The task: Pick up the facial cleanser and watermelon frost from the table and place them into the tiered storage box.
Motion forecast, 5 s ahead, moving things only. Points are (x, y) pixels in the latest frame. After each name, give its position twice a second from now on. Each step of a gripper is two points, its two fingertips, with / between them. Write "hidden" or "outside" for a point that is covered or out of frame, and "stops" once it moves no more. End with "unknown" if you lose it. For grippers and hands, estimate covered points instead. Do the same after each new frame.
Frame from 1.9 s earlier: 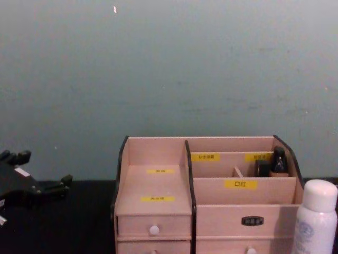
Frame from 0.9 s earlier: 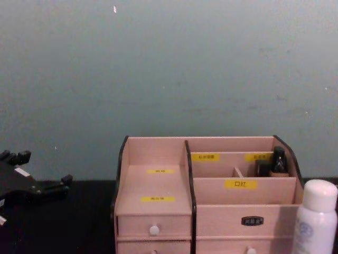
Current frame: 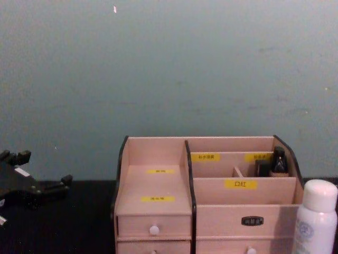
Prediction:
right gripper: outside outside outside outside (321, 236)/(337, 210) (296, 231)/(326, 205) (291, 234)/(322, 208) (289, 236)/(319, 209) (286, 234)/(317, 207) (285, 232)/(316, 206) (287, 229)/(313, 208)

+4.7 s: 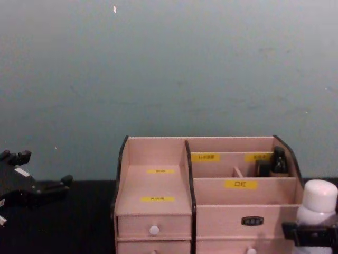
white spray bottle: (314, 238) (314, 238) (314, 238) (314, 238) (314, 232) (309, 195) (294, 148) (269, 136) (244, 124) (232, 122) (230, 126)
right gripper: (285, 231)/(316, 205) (288, 229)/(312, 210) (289, 228)/(310, 211) (290, 227)/(308, 212) (291, 220)/(306, 207) (288, 181)/(304, 172) (272, 134)/(288, 128) (249, 123)/(264, 118) (226, 111)/(240, 108) (214, 110)/(228, 106) (212, 114)/(225, 110)

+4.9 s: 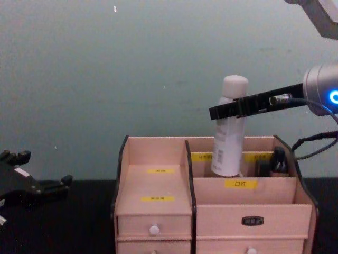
white spray bottle: (230, 126) (229, 126) (226, 134) (223, 142) (223, 152) (222, 157) (222, 157) (220, 158) stops
right gripper: (212, 114)/(226, 110) (211, 114)/(224, 110) (208, 122)/(222, 117) (206, 130)/(220, 125) (205, 142)/(219, 135) (205, 146)/(219, 139) (207, 145)/(224, 136) (210, 143)/(234, 131) (213, 141)/(244, 126) (237, 165)/(271, 147) (276, 206)/(311, 184)

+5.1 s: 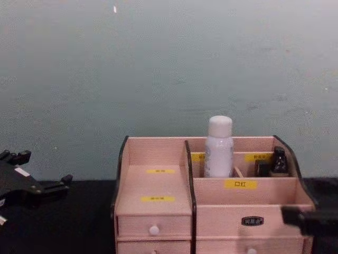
cream jar with blue lid: hidden hidden hidden hidden hidden hidden hidden hidden hidden (282, 215) (250, 188)
right gripper: (284, 215)/(318, 192) outside outside outside outside outside outside outside outside (275, 216)/(297, 188) (242, 188)/(265, 164)

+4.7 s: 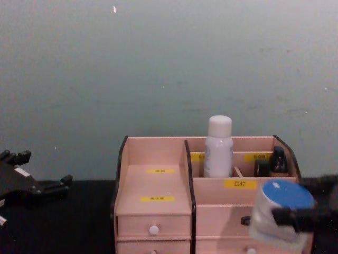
cream jar with blue lid: (282, 215) (228, 170) (199, 162) (176, 164) (153, 166) (154, 170) (154, 172) stops
right gripper: (275, 216)/(297, 188) (221, 168)/(243, 147) (191, 160)/(213, 141) (167, 161)/(189, 144) (144, 162)/(165, 147) (144, 166)/(166, 152) (142, 169)/(171, 150) (141, 156)/(174, 138) (167, 129)/(202, 113) outside outside

